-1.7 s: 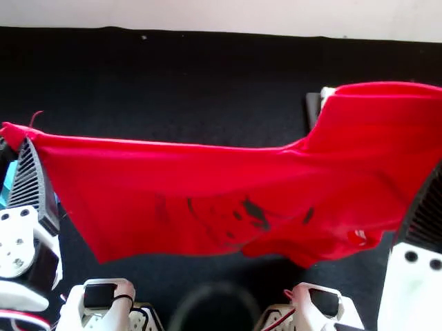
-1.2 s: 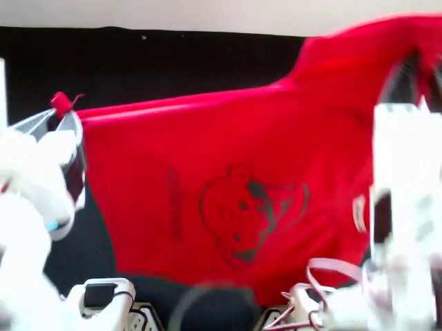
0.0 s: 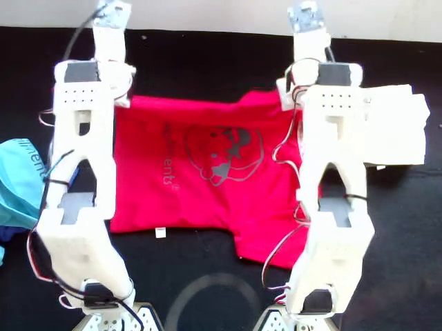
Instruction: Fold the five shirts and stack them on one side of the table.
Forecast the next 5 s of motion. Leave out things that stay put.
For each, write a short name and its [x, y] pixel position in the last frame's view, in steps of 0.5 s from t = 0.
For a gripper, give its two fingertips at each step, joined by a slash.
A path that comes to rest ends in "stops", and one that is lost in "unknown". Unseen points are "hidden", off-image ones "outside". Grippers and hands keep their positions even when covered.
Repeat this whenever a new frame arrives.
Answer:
red printed T-shirt: [222, 172] [222, 181] [222, 185] [222, 188] [222, 191] [222, 194] [222, 194] [222, 195] [223, 195] [224, 192] [224, 187]
left gripper: [113, 105]/[120, 106] [118, 131]/[126, 132] [114, 140]/[122, 141] [113, 159]/[121, 160] [115, 184]/[123, 185] [117, 208]/[125, 210] [104, 192]/[118, 193] [91, 176]/[111, 176] [117, 159]/[132, 160] [129, 157]/[139, 158] [127, 146]/[138, 146]
right gripper: [294, 114]/[302, 114] [291, 128]/[299, 128] [294, 136]/[302, 136] [295, 158]/[303, 157] [294, 188]/[303, 186] [294, 217]/[302, 216] [294, 212]/[309, 210] [295, 207]/[317, 205] [290, 190]/[308, 188] [287, 182]/[299, 180] [286, 176]/[298, 174]

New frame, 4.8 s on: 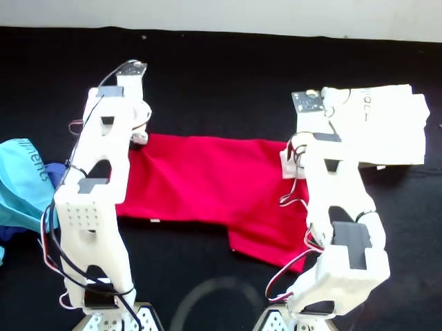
red printed T-shirt: [224, 188] [222, 187] [221, 181] [209, 168] [202, 164] stops
left gripper: [128, 148]/[139, 149] [125, 141]/[136, 142] [121, 137]/[131, 137] [102, 137]/[112, 136] [82, 137]/[93, 135] [76, 142]/[86, 140] [90, 178]/[101, 177] [94, 187]/[105, 186] stops
right gripper: [289, 179]/[301, 177] [281, 172]/[293, 170] [278, 165]/[290, 163] [263, 147]/[275, 146] [265, 132]/[277, 130] [262, 129]/[274, 126] [253, 139]/[265, 136] [251, 143]/[262, 140] [250, 169]/[262, 165] [250, 189]/[262, 185] [253, 195]/[265, 192]

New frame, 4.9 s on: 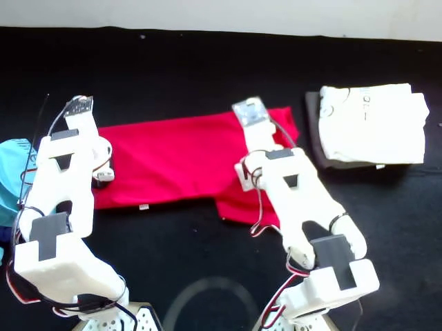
right gripper: [252, 192]/[264, 189] [259, 208]/[270, 204] [258, 202]/[270, 198] [261, 186]/[272, 183] [268, 157]/[280, 155] [276, 128]/[287, 127] [282, 120]/[293, 120] [277, 122]/[289, 120] [259, 176]/[274, 168] [248, 221]/[263, 206] [244, 225]/[257, 211]

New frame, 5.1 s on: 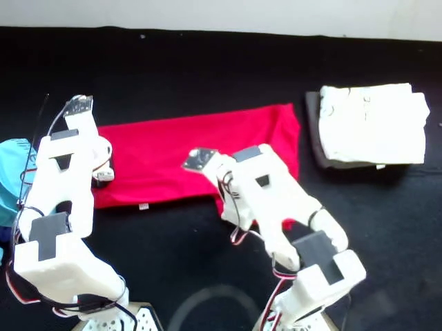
red printed T-shirt: [202, 163] [202, 163] [199, 159] [193, 152] stops
left gripper: [95, 188]/[105, 186] [95, 188]/[105, 186] [95, 186]/[105, 184] [95, 182]/[105, 181] [95, 181]/[105, 180] [95, 181]/[105, 180] [95, 181]/[105, 180] [95, 181]/[105, 180] [95, 181]/[105, 180] [95, 183]/[105, 181] [77, 188]/[87, 185]
right gripper: [244, 224]/[256, 210] [246, 220]/[252, 214] [249, 196]/[255, 190] [244, 159]/[250, 154] [239, 143]/[248, 136] [244, 134]/[259, 125] [223, 145]/[238, 136] [185, 168]/[195, 161] [180, 168]/[191, 161] [180, 176]/[189, 169] [170, 182]/[180, 175]

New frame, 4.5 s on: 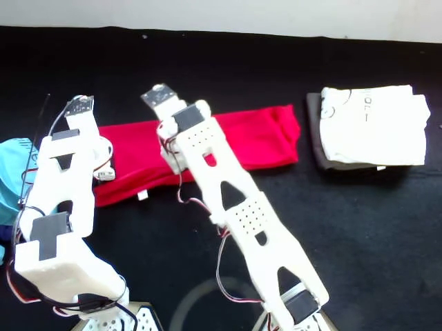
red printed T-shirt: [191, 151] [190, 152] [190, 153] [189, 153] [189, 153] [189, 153] [191, 153] [185, 152] [163, 152] [198, 146] [228, 143]
left gripper: [95, 183]/[105, 181] [77, 188]/[87, 185] [58, 192]/[68, 189] [55, 191]/[68, 185] [72, 179]/[96, 169] [83, 176]/[106, 165] [100, 167]/[111, 163] [93, 161]/[101, 158] [65, 156]/[73, 153] [178, 134]/[186, 135] [258, 137]/[265, 140]
right gripper: [180, 176]/[189, 169] [170, 182]/[180, 175] [161, 189]/[170, 181] [170, 177]/[180, 170] [206, 139]/[218, 133] [252, 152]/[267, 147] [306, 202]/[323, 199] [320, 234]/[337, 233] [311, 244]/[322, 246] [314, 261]/[323, 264] [312, 263]/[322, 266]

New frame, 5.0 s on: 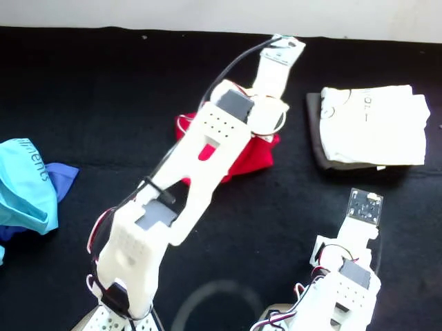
left gripper: [258, 137]/[265, 140] [247, 143]/[256, 147] [236, 150]/[248, 155] [243, 158]/[256, 164] [256, 151]/[271, 159] [243, 142]/[258, 149] [238, 136]/[252, 143] [222, 123]/[236, 129] [201, 116]/[215, 121] [181, 116]/[196, 120] [144, 158]/[159, 160]
right gripper: [312, 263]/[322, 266] [312, 263]/[322, 266] [312, 263]/[322, 266] [312, 263]/[322, 266] [312, 263]/[322, 266] [312, 263]/[322, 266] [312, 263]/[322, 266] [312, 263]/[322, 266] [311, 255]/[323, 258] [310, 242]/[326, 244] [288, 202]/[306, 203]

